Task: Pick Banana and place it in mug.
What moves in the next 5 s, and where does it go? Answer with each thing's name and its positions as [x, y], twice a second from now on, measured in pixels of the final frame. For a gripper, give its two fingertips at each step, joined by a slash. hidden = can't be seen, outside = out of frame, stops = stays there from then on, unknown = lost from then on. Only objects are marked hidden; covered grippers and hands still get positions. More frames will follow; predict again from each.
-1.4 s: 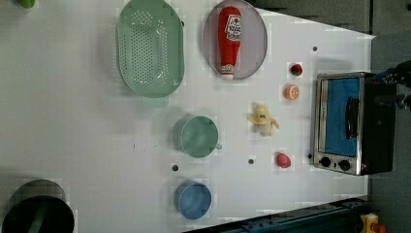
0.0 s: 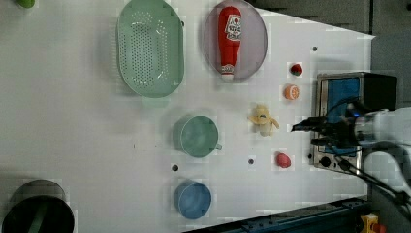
yellow peeled toy banana: [263, 120] [263, 120] [259, 121] [262, 120] [277, 121] [328, 115] [336, 126] [281, 133] [222, 140] [213, 139] [205, 139]
black robot gripper: [292, 129]/[311, 142] [273, 126]/[292, 133] [258, 128]/[269, 130] [260, 126]/[267, 128] [274, 127]/[281, 129] [324, 123]/[335, 129] [331, 136]/[341, 141] [277, 142]/[287, 147] [218, 148]/[229, 153] [215, 134]/[232, 143] [215, 122]/[238, 136]

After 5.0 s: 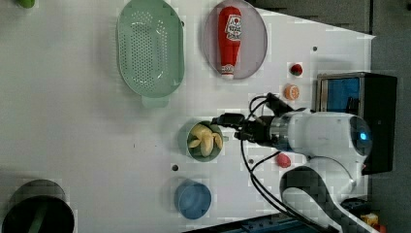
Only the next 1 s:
black robot gripper: [212, 121]/[235, 135] [256, 127]/[279, 144] [358, 127]/[374, 154]

